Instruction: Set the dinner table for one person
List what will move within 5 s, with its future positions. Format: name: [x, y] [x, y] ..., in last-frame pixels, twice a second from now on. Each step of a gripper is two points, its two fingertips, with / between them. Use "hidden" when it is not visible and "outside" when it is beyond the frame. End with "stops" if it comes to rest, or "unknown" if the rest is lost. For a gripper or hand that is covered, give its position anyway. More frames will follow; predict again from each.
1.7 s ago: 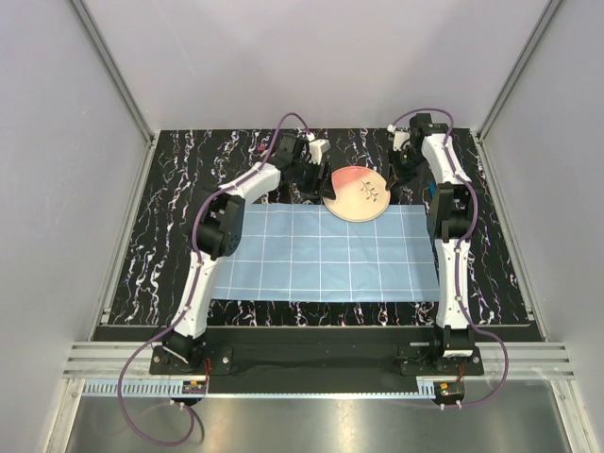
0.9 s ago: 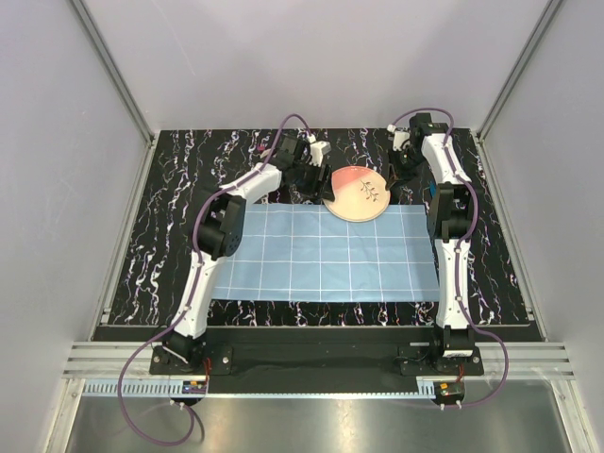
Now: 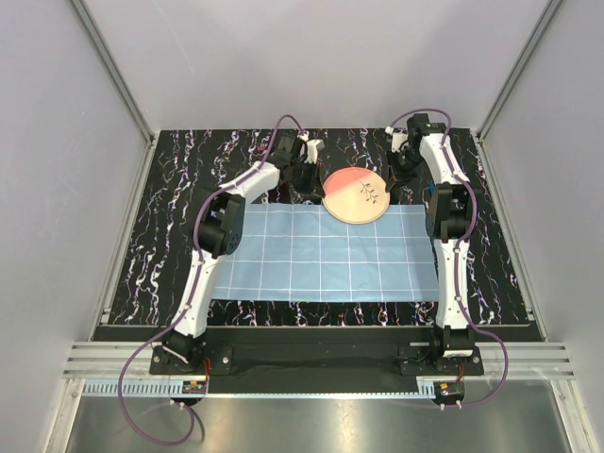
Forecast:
pink and cream plate: [356, 195] [355, 194] [355, 194] [354, 195] [354, 195] [353, 197] [353, 199] [354, 199] [359, 208] [363, 216] [363, 217]
robot's left gripper: [324, 196]/[324, 196] [324, 192]/[324, 192] [324, 191]/[324, 191] [323, 192]/[324, 193] [322, 194]/[323, 194] [322, 196]/[322, 197] [322, 199]/[323, 199] [322, 199]/[323, 199] [324, 198]/[324, 198] [333, 204]/[333, 204] [325, 200]/[343, 206]

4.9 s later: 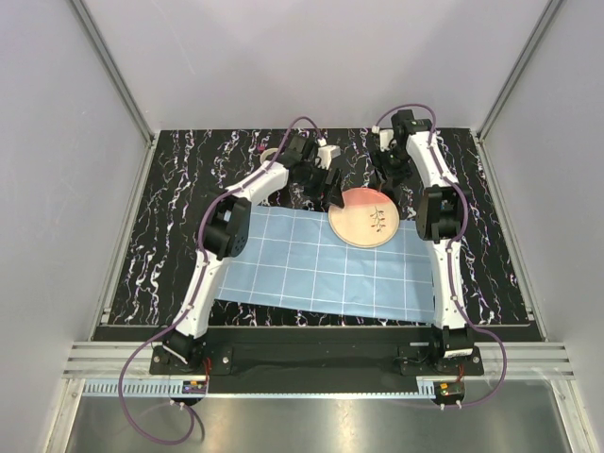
blue checked placemat: [322, 264] [322, 264] [322, 264] [322, 264] [322, 264] [322, 264] [322, 264] [322, 264] [327, 263] [333, 262] [334, 262]
robot's left gripper: [326, 201]/[343, 206] [321, 186]/[337, 200] [298, 191]/[303, 219] [280, 210]/[283, 238] [275, 210]/[280, 237] [273, 202]/[279, 230] [273, 200]/[280, 228] [270, 198]/[277, 226] [269, 195]/[277, 223] [268, 199]/[275, 227] [260, 208]/[276, 228]
robot's right gripper: [379, 190]/[393, 186] [390, 191]/[402, 186] [406, 208]/[406, 208] [406, 232]/[406, 232] [409, 222]/[409, 222] [414, 216]/[414, 216] [412, 228]/[412, 228] [413, 229]/[413, 229] [416, 217]/[416, 217] stops

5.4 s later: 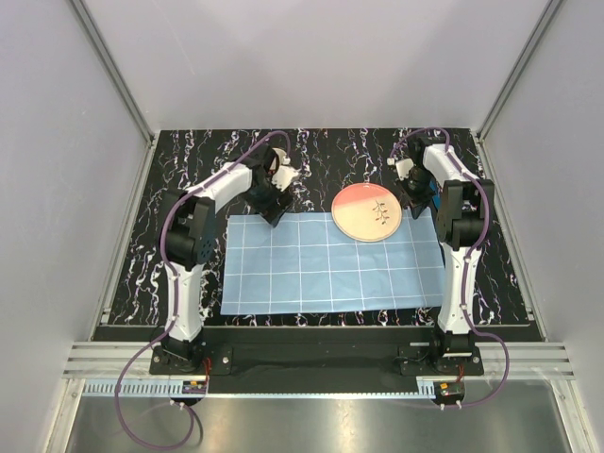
robot's left gripper: [257, 208]/[276, 225] [230, 205]/[253, 222] [222, 202]/[245, 220] [220, 199]/[243, 217] [220, 198]/[243, 215] [219, 199]/[244, 215] [237, 208]/[237, 208] [249, 236]/[249, 236] stops
robot's right gripper: [416, 217]/[416, 217] [415, 217]/[415, 217] [415, 217]/[415, 217] [415, 217]/[415, 217] [415, 217]/[415, 217] [415, 217]/[415, 217] [415, 217]/[415, 217] [414, 216]/[421, 212] [415, 206]/[424, 200] stops

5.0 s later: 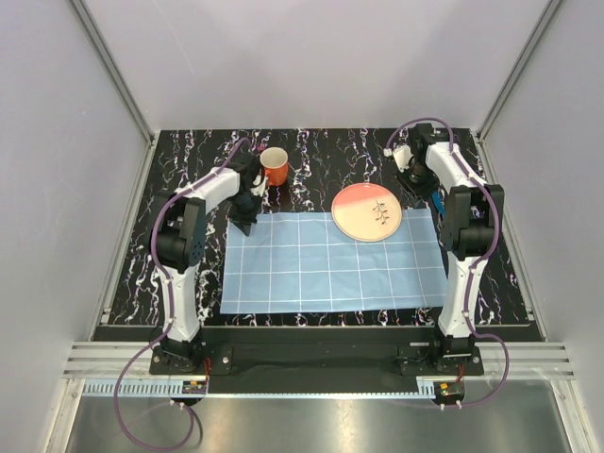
robot's left gripper: [248, 234]/[248, 234] [247, 228]/[247, 228] [234, 218]/[245, 221] [262, 185]/[283, 188] [322, 201]/[337, 208] [326, 206]/[340, 210] [329, 205]/[343, 209] [330, 211]/[343, 214] stops
robot's right gripper: [414, 207]/[424, 200] [414, 207]/[423, 200] [414, 209]/[423, 202] [398, 209]/[414, 203] [414, 198]/[427, 199] [402, 200]/[412, 203] [398, 204]/[407, 206] [398, 206]/[406, 208] [396, 213]/[403, 215] stops

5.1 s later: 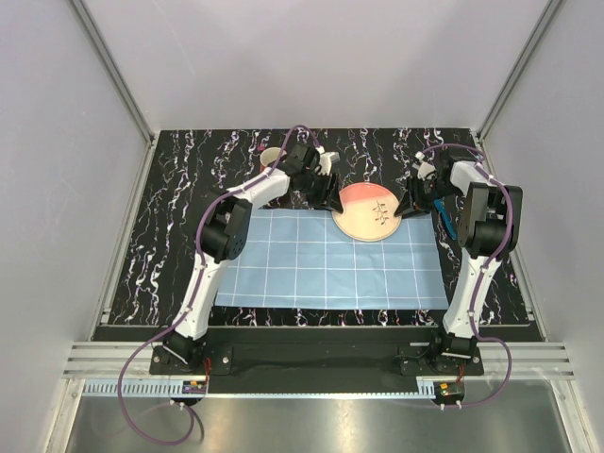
robot's left gripper: [333, 210]/[343, 212] [333, 210]/[339, 211] [334, 211]/[336, 211] [334, 211]/[336, 211] [334, 211]/[336, 211] [333, 211]/[335, 211] [332, 211]/[334, 212] [330, 212]/[332, 212] [329, 211]/[331, 211] [329, 209]/[331, 209] [328, 206]/[330, 206]

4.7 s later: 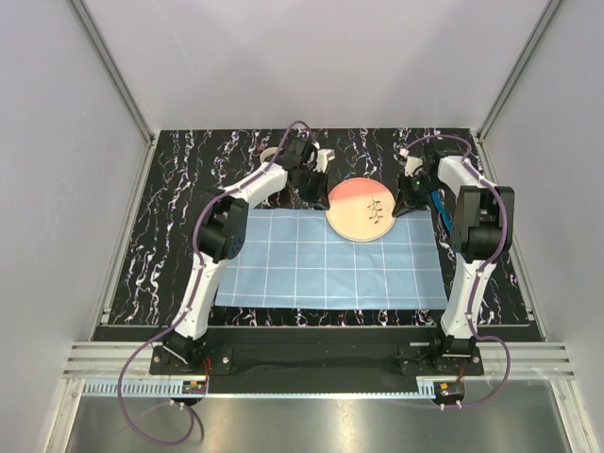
pink and cream plate: [361, 210] [361, 206] [359, 207] [354, 212] [349, 218] [344, 226] [337, 236] [332, 243] [331, 254] [335, 272] [332, 275]
blue checked placemat: [331, 260] [331, 260] [331, 260] [331, 260] [331, 260] [331, 260] [331, 260] [331, 260] [331, 262] [330, 275] [330, 276]
robot's left gripper: [328, 208]/[330, 208] [328, 204]/[330, 204] [326, 206]/[328, 206] [323, 210]/[325, 211] [317, 216]/[319, 216] [310, 224]/[312, 224] [303, 233]/[305, 234] [297, 240]/[299, 241] [294, 247]/[296, 248] [303, 256]/[304, 257] [299, 258]/[300, 259]
robot's right gripper: [393, 215]/[394, 215] [394, 212]/[394, 212] [392, 213]/[393, 213] [389, 219]/[390, 219] [384, 227]/[385, 227] [378, 232]/[379, 232] [373, 240]/[374, 240] [368, 249]/[368, 249] [361, 256]/[362, 256] [347, 255]/[347, 255] [348, 254]/[348, 254]

